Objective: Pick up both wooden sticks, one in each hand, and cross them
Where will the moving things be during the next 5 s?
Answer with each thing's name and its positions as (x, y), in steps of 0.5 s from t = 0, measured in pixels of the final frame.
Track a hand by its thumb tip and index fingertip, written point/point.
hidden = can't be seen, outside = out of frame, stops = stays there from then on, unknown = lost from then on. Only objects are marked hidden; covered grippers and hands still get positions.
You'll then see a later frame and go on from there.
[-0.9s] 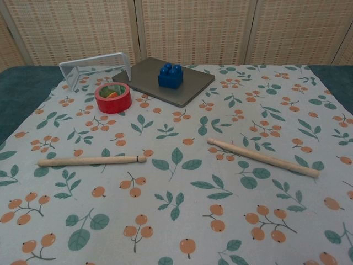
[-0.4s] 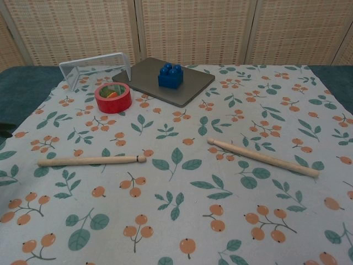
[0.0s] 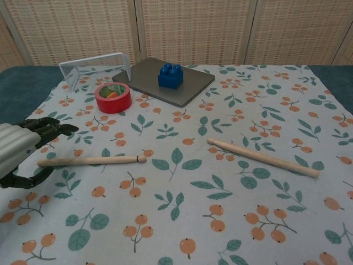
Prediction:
wooden drumstick with black ring: (92, 161) (92, 161) (91, 161) (82, 150) (70, 139) (57, 132) (51, 132) (49, 131) (45, 118) (63, 107) (98, 105)
plain wooden drumstick: (263, 158) (263, 158) (263, 158) (263, 158) (263, 158) (263, 158) (264, 160) (264, 164) (253, 155) (210, 133) (177, 118)
left robot hand: (52, 168)/(71, 134) (73, 172)/(91, 153) (74, 166)/(85, 157) (66, 155)/(75, 146) (53, 145)/(62, 136) (38, 139)/(47, 129) (32, 138)/(41, 128) (29, 138)/(39, 128) (24, 127)/(32, 117) (41, 120)/(48, 108) (75, 119)/(83, 107)
right robot hand: outside outside outside outside (331, 159)/(311, 119) (292, 171)/(274, 145) (285, 174)/(276, 160) (285, 175)/(280, 163) (277, 166)/(272, 155) (240, 150)/(236, 137) (211, 140)/(207, 126)

